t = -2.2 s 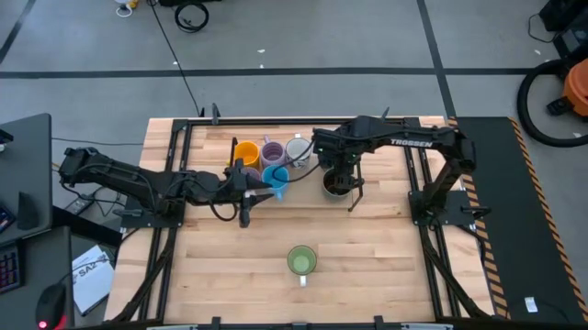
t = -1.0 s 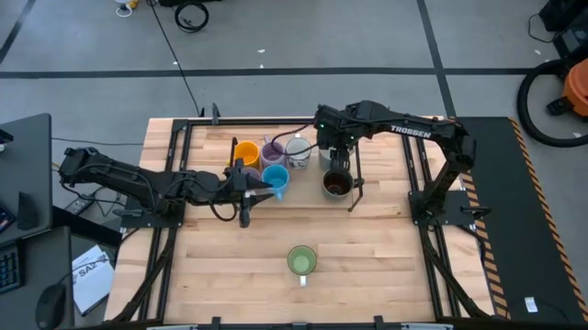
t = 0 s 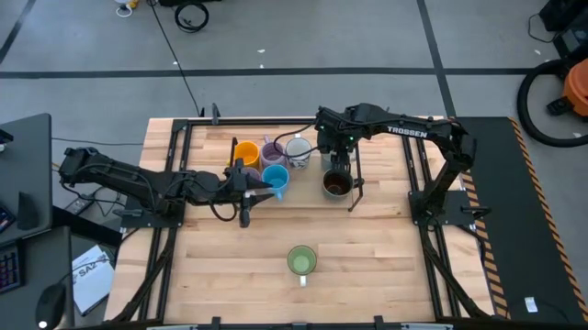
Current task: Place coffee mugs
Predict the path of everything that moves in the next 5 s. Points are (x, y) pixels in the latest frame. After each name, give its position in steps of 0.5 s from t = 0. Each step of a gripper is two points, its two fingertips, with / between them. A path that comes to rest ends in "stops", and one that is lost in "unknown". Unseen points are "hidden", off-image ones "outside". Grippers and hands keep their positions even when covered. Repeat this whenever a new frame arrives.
green mug with white handle: (301, 262) (301, 262) (301, 262) (301, 262) (301, 262) (301, 262) (301, 262) (302, 262) (304, 260) (306, 249) (304, 231)
robot's left gripper: (274, 186)/(275, 194) (274, 186)/(275, 194) (274, 186)/(275, 194) (271, 190)/(272, 198) (270, 191)/(271, 199) (262, 184)/(263, 193) (258, 183)/(259, 191) stops
robot's right gripper: (333, 163)/(333, 152) (332, 166)/(333, 153) (334, 159)/(335, 146) (314, 199)/(312, 184) (309, 235)/(306, 220) (303, 248)/(302, 234) (301, 255)/(300, 241) (302, 254)/(301, 241) (301, 250)/(300, 245) (301, 241)/(301, 239) (301, 217)/(301, 215)

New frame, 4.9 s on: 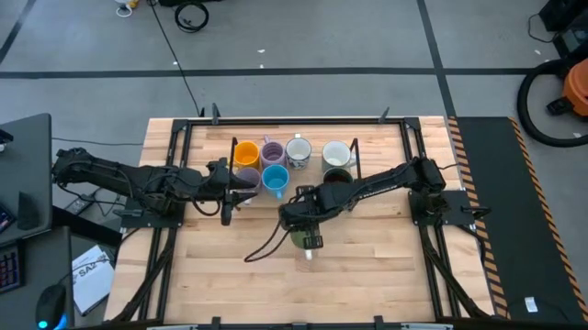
green mug with white handle: (304, 237) (301, 208) (300, 191) (302, 183) stops
robot's left gripper: (257, 186)/(258, 194) (256, 187)/(257, 195) (255, 187)/(257, 195) (255, 187)/(257, 195) (255, 187)/(257, 195) (256, 187)/(257, 195) (254, 186)/(255, 194) (236, 181)/(236, 189) (220, 171)/(222, 179) (219, 173)/(221, 181) (224, 183)/(224, 191)
robot's right gripper: (301, 224)/(301, 222) (300, 197)/(300, 195) (299, 178)/(299, 176) (301, 171)/(301, 170) (303, 175)/(304, 173) (303, 176)/(304, 169) (311, 159)/(313, 150) (339, 153)/(343, 144) (367, 144)/(372, 137) (384, 149)/(387, 143) (374, 157)/(377, 152)

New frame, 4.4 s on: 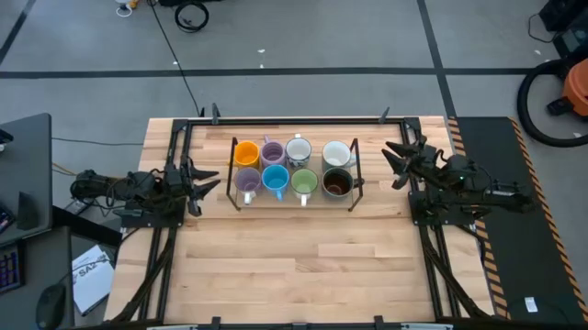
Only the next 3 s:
robot's left gripper: (219, 173)/(221, 180) (223, 183)/(224, 190) stops
robot's right gripper: (382, 149)/(385, 142) (377, 154)/(380, 148) (370, 164)/(372, 158) stops

